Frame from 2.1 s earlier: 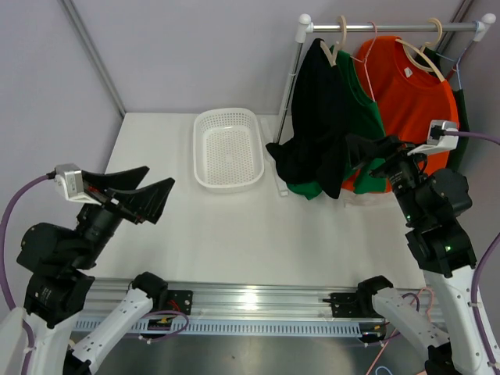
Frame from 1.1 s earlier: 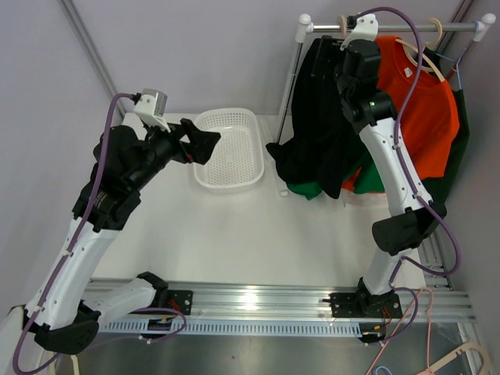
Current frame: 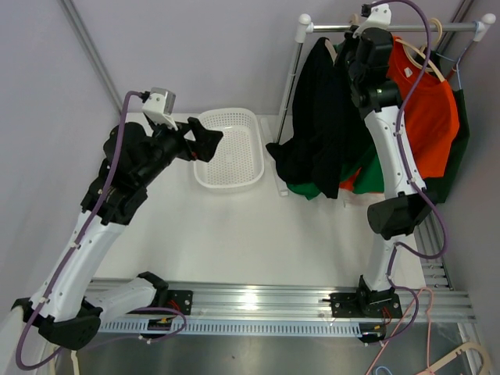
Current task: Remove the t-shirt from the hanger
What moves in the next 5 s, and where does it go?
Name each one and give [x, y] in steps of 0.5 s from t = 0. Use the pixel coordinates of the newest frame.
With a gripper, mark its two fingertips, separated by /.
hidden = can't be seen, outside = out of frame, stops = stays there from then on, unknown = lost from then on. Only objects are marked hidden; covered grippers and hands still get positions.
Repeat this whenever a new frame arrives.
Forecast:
black t-shirt: [316, 127] [318, 125] [321, 142] [316, 165] [317, 171] [319, 172] [323, 208] [316, 229] [303, 216] [248, 149] [238, 133]
green t-shirt: [353, 133] [353, 133] [351, 132] [342, 127] [342, 127] [342, 127] [342, 127] [337, 127] [336, 130] [336, 137] [333, 138]
beige plastic hanger: [342, 63] [345, 58] [356, 80] [348, 111] [346, 112] [341, 111] [337, 123] [341, 141] [350, 169] [356, 150] [335, 128]
robot's left gripper: [193, 125]/[222, 132] [212, 118]/[241, 132] [261, 164]/[281, 196] [294, 191]/[306, 229] [324, 197]/[335, 234] [335, 210]/[335, 210] [348, 274]/[348, 274] [334, 316]/[334, 316] [302, 183]/[302, 183] [242, 53]/[242, 53] [243, 11]/[243, 11]
robot's right gripper: [340, 47]/[340, 47] [344, 42]/[344, 42] [366, 60]/[366, 60] [347, 100]/[347, 100] [346, 99]/[346, 99] [342, 96]/[342, 96] [339, 92]/[339, 92] [343, 92]/[343, 92] [354, 132]/[354, 132] [370, 106]/[370, 106] [345, 87]/[345, 87]

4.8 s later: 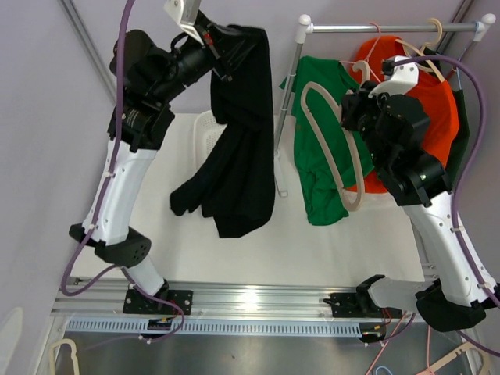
black t-shirt: [235, 146] [244, 106] [203, 129] [217, 155] [218, 173] stops
green t-shirt: [333, 138] [333, 138] [334, 138] [336, 138] [339, 137] [344, 137] stops
beige plastic hanger: [334, 139] [337, 106] [330, 95] [328, 86] [325, 80] [319, 79] [319, 79] [318, 82] [320, 75] [326, 77] [319, 80]
robot's left gripper: [257, 33]/[257, 33] outside outside [213, 27]/[213, 27] [232, 119]/[232, 119] [228, 152]/[236, 147] [214, 132]/[234, 121] [202, 107]/[226, 98] [205, 109]/[230, 101] [210, 103]/[236, 97] [215, 105]/[241, 99]
robot's right gripper: [345, 96]/[345, 96] [349, 64]/[349, 64] [341, 57]/[341, 57] [337, 48]/[337, 48] [331, 41]/[331, 41] [323, 43]/[323, 43] [322, 45]/[322, 45] [303, 55]/[330, 53] [347, 45]/[381, 44] [354, 58]/[382, 59] [355, 65]/[376, 66]

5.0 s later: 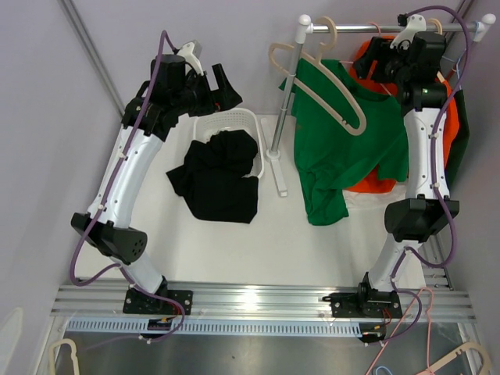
green t-shirt: [344, 137] [343, 138] [341, 138] [334, 141] [334, 143] [338, 168] [337, 192] [334, 195] [333, 190] [329, 193] [321, 220]
orange t-shirt: [398, 116] [398, 116] [398, 116] [396, 117] [394, 118] [389, 121] stops
pink wire hanger: [366, 72] [364, 73] [362, 73] [356, 71] [361, 72] [378, 119] [378, 141] [373, 145] [371, 140] [368, 139] [363, 149]
robot's left gripper: [215, 105]/[241, 99] [214, 104]/[240, 98] [213, 103]/[239, 98] [211, 101]/[237, 96] [209, 88]/[237, 90] [253, 146]/[272, 178] [314, 216]/[319, 252] [346, 210]/[351, 230] [335, 207]/[345, 229] [344, 245]/[344, 245] [324, 273]/[324, 273]
robot's right gripper: [355, 65]/[375, 66] [358, 63]/[364, 64] [356, 60]/[361, 60] [355, 58]/[355, 58] [362, 51]/[362, 51] [394, 103]/[394, 103] [387, 125]/[387, 125] [378, 129]/[378, 129] [377, 122]/[377, 122] [371, 116]/[371, 116] [358, 124]/[358, 124]

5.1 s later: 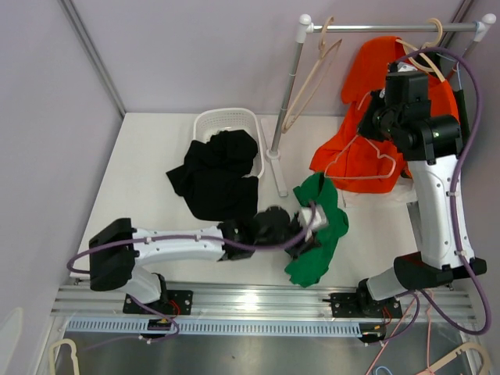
green t-shirt: [319, 228] [292, 194] [195, 109] [210, 96] [222, 125] [222, 146] [221, 153] stops
orange t-shirt: [389, 121] [389, 121] [389, 121] [389, 121] [389, 121] [389, 121] [389, 121] [389, 121] [388, 121] [386, 120] [378, 121]
beige plastic hanger: [312, 78] [314, 78] [313, 78] [316, 79] [319, 78] [321, 79] [322, 78] [323, 79] [321, 80] [321, 79] [327, 80]
pink wire hanger: [361, 152] [378, 137] [350, 90] [345, 76] [340, 81] [334, 85] stops
cream plastic hanger: [422, 63] [422, 63] [422, 63] [422, 63] [422, 63] [422, 63] [422, 63] [422, 63] [422, 63] [421, 62] [408, 61]
robot's left gripper: [321, 243]/[321, 243] [273, 135]/[273, 135] outside [221, 4]/[221, 4] [213, 65]/[213, 65] [222, 121]/[223, 121] [218, 154]/[236, 143] [209, 124]/[230, 113] [218, 102]/[241, 96] [227, 86]/[251, 82] [227, 87]/[250, 83]
robot's right gripper: [361, 126]/[361, 126] [382, 98]/[382, 98] [353, 58]/[353, 58] [350, 44]/[350, 44] [341, 55]/[341, 55] [325, 60]/[325, 60] [327, 61]/[352, 58] [410, 51]/[439, 58] [423, 58]/[443, 66] [414, 54]/[430, 57] [407, 60]/[409, 60]

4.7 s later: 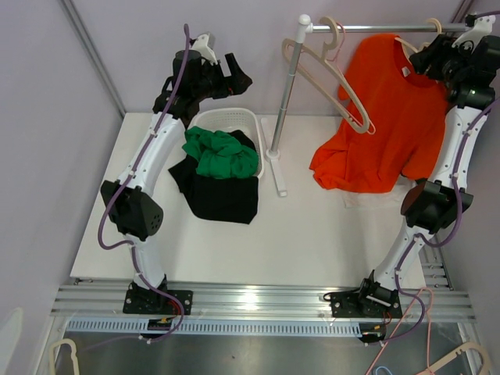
orange t-shirt: [384, 120] [372, 122] [367, 119] [367, 136] [369, 157] [372, 165] [373, 166] [360, 197] [345, 198] [326, 189] [271, 142]
beige plastic hanger: [327, 80] [327, 80] [323, 80] [321, 79] [319, 79] [315, 78] [315, 77] [315, 77] [315, 78] [316, 78] [316, 71]
cream plastic hanger: [420, 62] [397, 61] [390, 58] [405, 86] [425, 116] [432, 126] [426, 125] [406, 145] [380, 159] [371, 149] [364, 111]
robot's left gripper: [227, 85]/[251, 81] [226, 88]/[249, 85] [225, 78]/[249, 77] [263, 78]/[294, 96] [314, 176]/[325, 212] [349, 202]/[356, 238] [360, 198]/[362, 202] [355, 287]/[355, 287] [342, 253]/[342, 253] [302, 185]/[302, 185] [270, 31]/[270, 31]
robot's right gripper: [410, 58]/[426, 60] [397, 58]/[399, 58] [386, 54]/[388, 54] [389, 71]/[391, 71] [430, 111]/[432, 113] [425, 119]/[427, 121] [421, 118]/[423, 120] [407, 125]/[409, 126] [372, 132]/[374, 133] [368, 132]/[370, 133] [354, 88]/[356, 88]

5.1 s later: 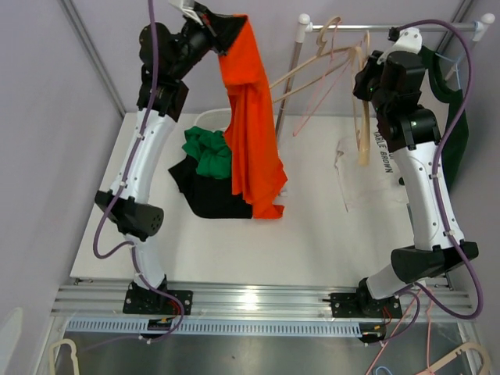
orange t-shirt: [252, 125] [237, 124] [236, 142] [240, 158] stops
white t-shirt with dark green sleeves: [410, 141] [410, 141] [410, 141] [410, 141] [410, 141] [410, 141] [410, 141] [409, 141] [405, 140] [400, 140] [395, 137]
beige plastic hanger: [316, 69] [317, 75] [322, 79] [321, 79] [323, 80] [323, 80] [325, 80] [323, 80] [320, 79] [323, 79] [319, 76]
cream plastic hanger: [362, 98] [366, 80] [358, 76] [351, 79] [346, 81] [345, 80] [343, 80] [338, 80] [338, 80] [341, 80] [336, 77]
blue wire hanger: [455, 64] [455, 64] [455, 64] [455, 64] [455, 64] [455, 64] [455, 64] hidden [453, 64] [449, 60] [439, 54]
robot's left gripper: [246, 18]/[246, 18] outside [209, 70]/[209, 70] [214, 135]/[214, 135] [214, 148]/[219, 144] [197, 139]/[218, 129] [200, 114]/[225, 108] [231, 107]/[257, 106] [235, 101]/[261, 102] [238, 103]/[264, 104] [241, 107]/[267, 111]
robot's right gripper: [359, 76]/[362, 76] [362, 52]/[364, 53] [356, 53]/[358, 53] [339, 61]/[341, 61] [339, 63]/[341, 63] [347, 53]/[372, 57] [402, 60]/[434, 70] [433, 66]/[465, 76] [450, 75]/[473, 84] [445, 74]/[445, 75] [435, 67]/[435, 67]

